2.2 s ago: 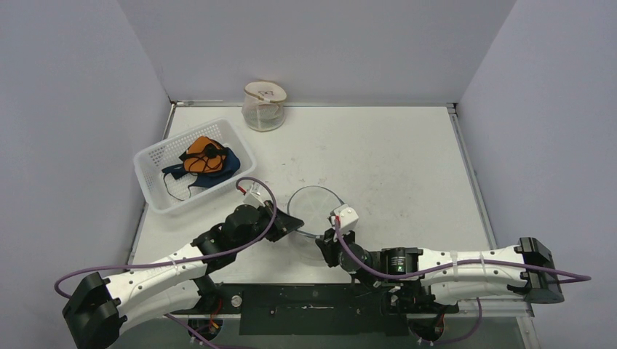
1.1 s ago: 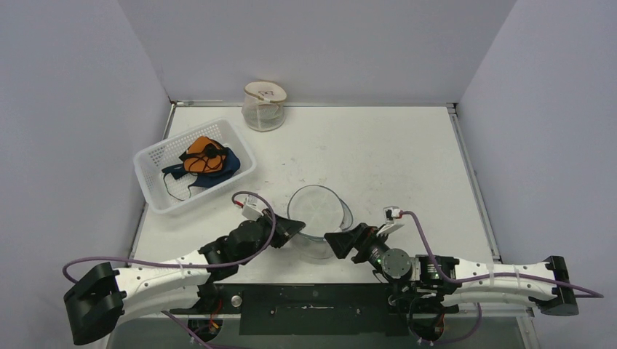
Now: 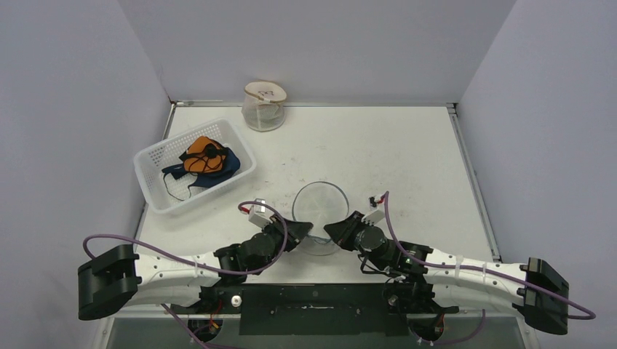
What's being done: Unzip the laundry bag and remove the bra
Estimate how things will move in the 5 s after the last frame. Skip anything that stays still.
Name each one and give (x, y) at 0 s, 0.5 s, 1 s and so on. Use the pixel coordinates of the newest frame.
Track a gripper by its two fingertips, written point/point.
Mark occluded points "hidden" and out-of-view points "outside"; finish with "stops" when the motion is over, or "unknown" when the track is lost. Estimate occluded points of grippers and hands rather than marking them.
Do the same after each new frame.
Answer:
white mesh laundry bag with gray zipper: (319, 219) (294, 216) (270, 218) (306, 229) (307, 228) (308, 227) (309, 227) (311, 229) (313, 230) stops
robot's left gripper: (309, 225)/(311, 223) (267, 214)/(283, 205) (239, 206)/(260, 203) (255, 223)/(280, 224) (257, 214)/(279, 211) (278, 217)/(285, 216) (277, 208)/(278, 208) (292, 181)/(294, 181) (290, 208)/(291, 208) (304, 209)/(305, 209) (309, 212)/(310, 212)
robot's right gripper: (326, 227)/(328, 228) (316, 206)/(319, 205) (292, 211)/(294, 208) (323, 225)/(328, 222) (326, 227)/(341, 216) (331, 234)/(345, 225) (327, 226)/(344, 216) (336, 208)/(354, 204) (321, 218)/(337, 221) (308, 215)/(327, 218) (312, 214)/(333, 218)

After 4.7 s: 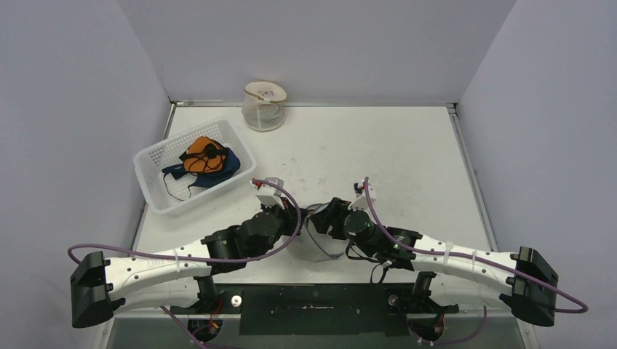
white mesh laundry bag with gray zipper: (317, 232) (315, 234) (310, 229) (313, 222) (320, 212) (320, 204) (325, 202) (330, 205) stops
white bra with black straps: hidden hidden hidden (307, 219) (309, 212) (309, 205) (311, 202) (310, 202) (309, 204) (308, 209) (308, 210)
robot's left gripper: (306, 209)/(307, 209) (309, 212)/(311, 213) (307, 213)/(309, 214) (294, 210)/(296, 211) (285, 205)/(286, 205) (284, 196)/(285, 196) (285, 208)/(286, 208) (288, 211)/(289, 211) (287, 211)/(288, 211) (284, 214)/(286, 213) (284, 217)/(285, 217)
robot's right gripper: (312, 216)/(329, 219) (309, 211)/(330, 216) (316, 216)/(324, 217) (342, 213)/(345, 213) (360, 200)/(363, 199) (354, 190)/(358, 189) (365, 193)/(369, 192) (364, 187)/(389, 187) (317, 204)/(332, 199) (311, 231)/(321, 225) (310, 229)/(327, 220)

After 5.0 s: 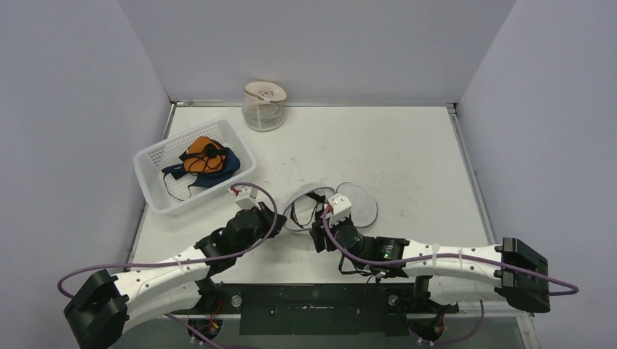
robot's right gripper: (311, 230)/(327, 221) (293, 222)/(310, 213) (290, 222)/(311, 210) (296, 217)/(305, 212) (312, 209)/(316, 208) (301, 217)/(320, 207) (300, 223)/(318, 213) (307, 222)/(329, 212) (300, 218)/(321, 209) (298, 213)/(320, 206) (292, 213)/(318, 204)

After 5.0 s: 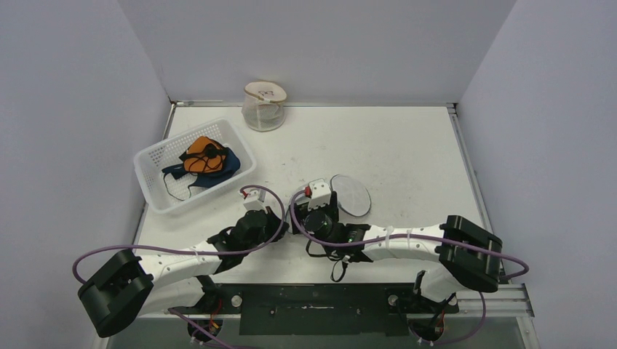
white mesh laundry bag with gray zipper: (328, 204) (331, 203) (332, 203) (333, 203) (333, 203) (337, 204) stops
white bra with black straps: (309, 211) (312, 209) (313, 207) (316, 206) (317, 206) (319, 206) (319, 206) (319, 206) (319, 206) (321, 207) (324, 209)
robot's left gripper: (287, 224)/(288, 224) (287, 223)/(288, 223) (287, 223)/(288, 222) (287, 223)/(288, 223) (287, 223)/(288, 223) (287, 219)/(298, 217) (294, 219)/(311, 217) (303, 216)/(304, 216) stops
robot's right gripper: (294, 212)/(319, 204) (305, 208)/(318, 205) (305, 207)/(326, 202) (307, 203)/(330, 200) (306, 207)/(324, 203) (314, 210)/(319, 209) (317, 213)/(321, 212) (317, 213)/(321, 212) (306, 215)/(325, 210) (310, 212)/(326, 209) (318, 210)/(322, 209)

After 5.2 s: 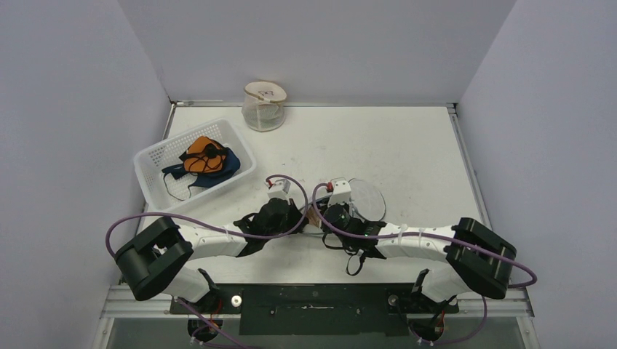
white mesh laundry bag with gray zipper: (340, 207) (338, 213) (335, 218) (333, 219) (336, 218) (339, 217) (342, 216) (345, 214) (342, 216) stops
white bra with black straps: (325, 209) (324, 213) (322, 215) (328, 210) (332, 207) (332, 208) (333, 208) (334, 207) (331, 206) (289, 171) (235, 138)
robot's left gripper: (306, 219)/(307, 219) (306, 219)/(308, 219) (306, 218)/(308, 218) (302, 218)/(308, 217) (292, 200)/(313, 194) (316, 196)/(335, 189) (320, 208)/(336, 203) (330, 209)/(331, 208) (331, 206)/(333, 205) (298, 165)/(299, 165) (217, 137)/(219, 136)
robot's right gripper: (322, 212)/(326, 211) (320, 218)/(323, 217) (313, 221)/(315, 220) (326, 203)/(329, 201) (329, 209)/(332, 207) (325, 218)/(328, 216) (325, 221)/(328, 219) (323, 226)/(330, 220) (312, 218)/(337, 198) (347, 197)/(368, 187) (337, 212)/(360, 205)

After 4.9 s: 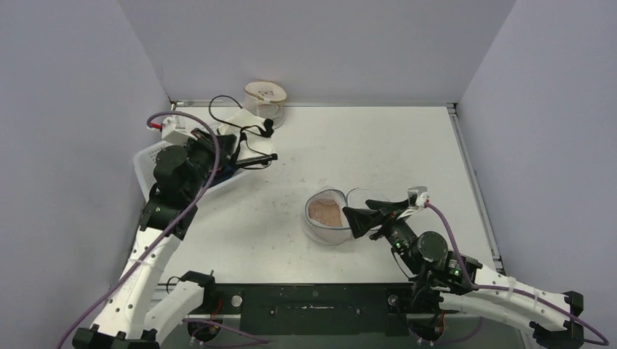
white bra with black straps: (245, 133) (203, 154) (195, 165) (187, 176) (183, 178) (179, 181) stops
robot's left gripper: (232, 137)/(234, 136) (177, 160)/(179, 158) (172, 177)/(173, 175) (166, 182)/(173, 165) (169, 169)/(172, 163) (214, 165)/(222, 157) (295, 207)/(311, 205) (305, 217)/(322, 216) (297, 221)/(311, 222) (300, 225)/(301, 225) (295, 231)/(297, 231)
robot's right gripper: (343, 208)/(365, 200) (326, 229)/(349, 219) (325, 237)/(345, 225) (327, 238)/(348, 225) (327, 238)/(348, 224) (332, 226)/(359, 215) (328, 227)/(345, 220) (325, 237)/(341, 229) (321, 235)/(338, 228) (318, 244)/(331, 236) (313, 229)/(329, 221)

